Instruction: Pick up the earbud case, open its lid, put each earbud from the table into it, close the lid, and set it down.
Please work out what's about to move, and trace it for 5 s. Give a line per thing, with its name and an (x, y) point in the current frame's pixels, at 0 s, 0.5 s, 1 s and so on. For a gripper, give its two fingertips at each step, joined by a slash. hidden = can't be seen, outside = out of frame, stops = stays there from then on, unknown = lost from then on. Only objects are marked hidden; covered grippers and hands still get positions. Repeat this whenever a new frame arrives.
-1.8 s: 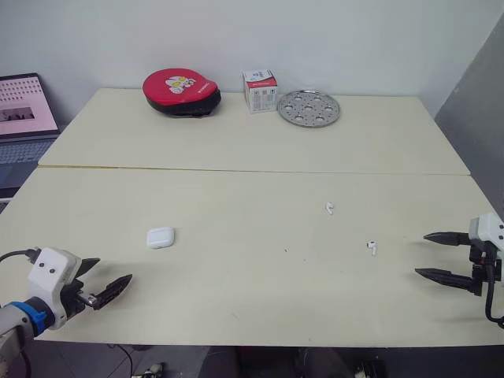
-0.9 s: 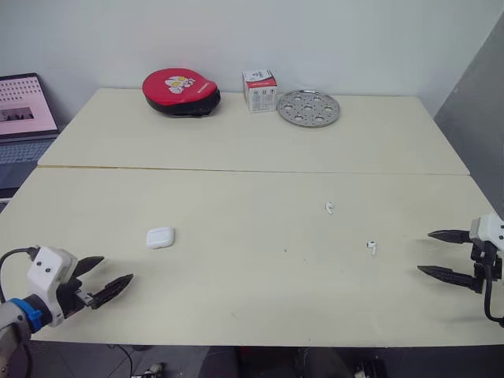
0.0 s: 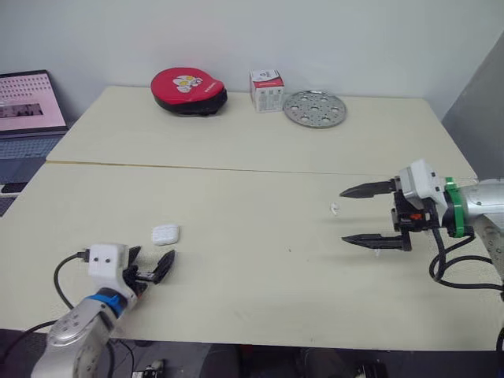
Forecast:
white earbud case: (165, 235) (170, 234) (169, 233) (247, 256) (262, 251) (277, 247) (291, 243) (294, 245) stops
left gripper: (141, 246)/(174, 250) (153, 235)/(185, 234) (154, 232)/(184, 230) (240, 243)/(261, 264) (258, 237)/(275, 261) (275, 231)/(288, 259) (292, 224)/(302, 257) (270, 230)/(283, 266) (283, 229)/(294, 264) (290, 233)/(297, 261) (292, 240)/(296, 257)
right gripper: (339, 195)/(342, 239) (324, 192)/(329, 237) (321, 193)/(327, 238) (328, 211)/(326, 247) (317, 223)/(314, 250) (305, 235)/(302, 252) (293, 246)/(291, 254) (297, 247)/(295, 256) (299, 241)/(300, 253) (301, 233)/(304, 255) (304, 224)/(308, 259)

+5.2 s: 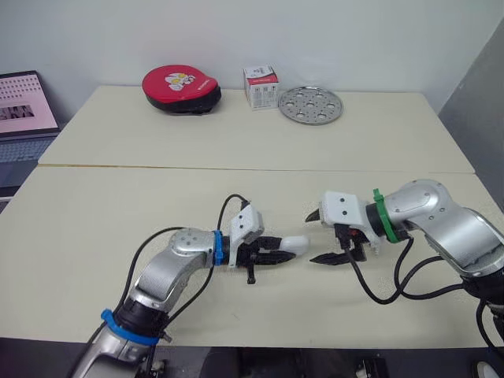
white earbud case: (294, 246) (293, 250) (292, 251) (266, 229) (243, 216) (241, 216) (242, 218) (243, 220) (246, 225) (243, 230) (246, 231)
white earbud: hidden hidden hidden (333, 208) (330, 208) (328, 208) (330, 209) (330, 211) hidden (378, 295) (387, 296)
left gripper: (293, 243)/(296, 255) (293, 248)/(296, 261) (291, 254)/(295, 266) (265, 233)/(271, 243) (243, 221)/(250, 229) (241, 221)/(248, 229) (243, 222)/(249, 231) (244, 225)/(250, 233) (246, 230)/(252, 238) (244, 234)/(250, 243) (246, 235)/(253, 244)
right gripper: (305, 220)/(310, 261) (292, 217)/(294, 256) (297, 202)/(295, 238) (365, 212)/(351, 244) (433, 237)/(406, 262) (417, 232)/(389, 255) (369, 209)/(342, 226) (337, 198)/(313, 209) (328, 209)/(321, 214) (368, 291)/(372, 302) (378, 280)/(385, 301)

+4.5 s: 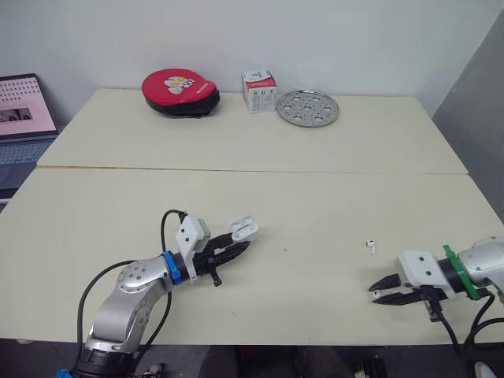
white earbud case: (243, 230) (246, 231) (248, 232) (249, 234) (249, 235) (250, 232) (256, 215) (258, 208) (260, 204) stops
white earbud: (378, 295) (387, 296) (395, 297) (394, 296) (393, 294) (378, 276) (317, 206) (273, 194) (255, 197) (256, 202) (257, 207)
left gripper: (244, 234)/(250, 243) (246, 235)/(253, 244) (248, 236)/(255, 245) (249, 238)/(256, 247) (250, 240)/(257, 249) (251, 236)/(257, 244) (256, 219)/(263, 227) (260, 210)/(267, 219) stops
right gripper: (368, 291)/(372, 302) (378, 280)/(385, 301) (388, 269)/(399, 300) (388, 273)/(394, 300) (388, 279)/(389, 300) (373, 271)/(374, 280) (316, 201)/(312, 208) (272, 189)/(267, 196) (256, 192)/(249, 199) (256, 196)/(249, 203) (257, 196)/(238, 215)

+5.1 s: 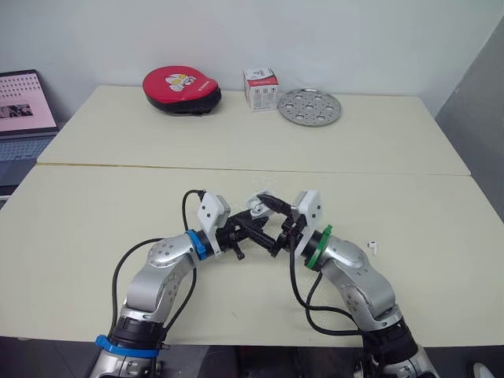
white earbud case: (260, 204) (255, 206) (251, 208) (247, 209) (247, 209) (247, 209) (247, 214) (246, 221) (245, 221) (247, 222) (250, 222)
white earbud: (257, 209) (253, 211) (248, 213) (244, 214) (244, 214) (244, 214) (244, 219) (242, 226) (242, 226) (245, 227) (247, 227)
white earbud: (372, 247) (372, 247) (372, 247) (372, 247) (372, 247) (373, 248) (376, 263) (393, 287) stops
left gripper: (261, 209)/(269, 218) (256, 211)/(263, 219) (251, 212)/(258, 220) (247, 213)/(254, 221) (247, 213)/(254, 221) (247, 213)/(254, 221) (247, 218)/(255, 226) (245, 225)/(253, 233) (245, 225)/(253, 233) (247, 226)/(255, 234) (250, 226)/(257, 234)
right gripper: (257, 195)/(235, 218) (316, 215)/(293, 239) (374, 235)/(350, 259) (416, 249)/(389, 272) (391, 240)/(360, 251) (374, 241)/(360, 245) (369, 258)/(367, 267) (379, 281)/(384, 295) (376, 273)/(387, 299) (380, 277)/(388, 297) (384, 280)/(388, 294)

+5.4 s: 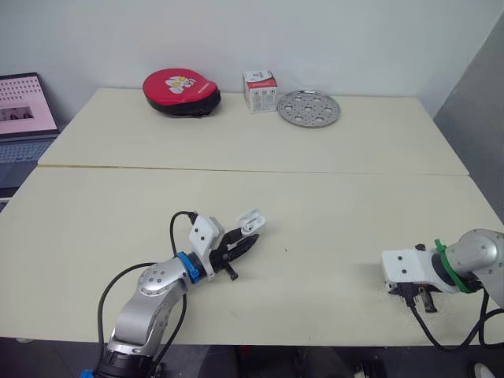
white earbud case: (251, 223) (254, 216) (259, 207) (261, 206) (260, 206) (261, 207) (260, 208) (254, 210) stops
white earbud: (249, 228) (251, 220) (256, 211) (258, 210) (258, 210) (258, 211) (258, 212) (252, 214) stops
white earbud: (392, 287) (338, 233) (278, 188) (265, 193) (265, 201) hidden hidden (338, 260) (338, 260) (338, 260) (343, 262)
left gripper: (251, 227)/(259, 235) (254, 220)/(262, 228) (260, 211)/(267, 219) (261, 210)/(269, 218) (261, 211)/(269, 218) (261, 212)/(269, 220) (260, 213)/(267, 221) (255, 214)/(262, 222) stops
right gripper: (387, 283)/(389, 292) (336, 226)/(334, 238) (277, 181)/(271, 191) (266, 187)/(259, 196) (267, 195)/(259, 206) (271, 192)/(258, 213) (282, 189)/(263, 217) (312, 188)/(295, 216) (317, 214)/(311, 243) (321, 240)/(327, 269) (330, 257)/(337, 274)

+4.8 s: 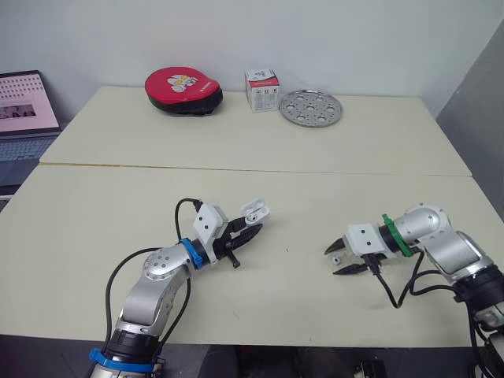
white earbud case: (255, 213) (255, 213) (254, 217) (254, 223) (255, 226) (256, 226) (256, 226) (256, 225) (258, 217) (259, 214) (260, 212)
white earbud: (253, 217) (252, 217) (252, 221) (252, 228) (253, 230) (253, 230) (254, 231) (254, 229) (255, 220) (257, 218) (258, 216)
white earbud: (338, 260) (350, 266) (400, 291) (399, 291) (399, 291) (399, 291) hidden hidden (320, 236) (298, 224) (275, 212)
left gripper: (255, 217)/(263, 224) (255, 217)/(262, 225) (254, 221)/(262, 229) (254, 228)/(262, 236) (255, 230)/(263, 238) (256, 230)/(264, 238) (256, 231)/(264, 239) (256, 229)/(264, 237) (259, 221)/(266, 229) (260, 219)/(267, 227) (261, 217)/(268, 225)
right gripper: (324, 254)/(332, 273) (339, 262)/(344, 274) (391, 287)/(395, 297) (381, 276)/(391, 299) (393, 268)/(403, 296) (396, 273)/(403, 301) (395, 282)/(399, 301) (380, 277)/(381, 288) (316, 231)/(315, 241) (295, 218)/(292, 228) (274, 206)/(270, 215)

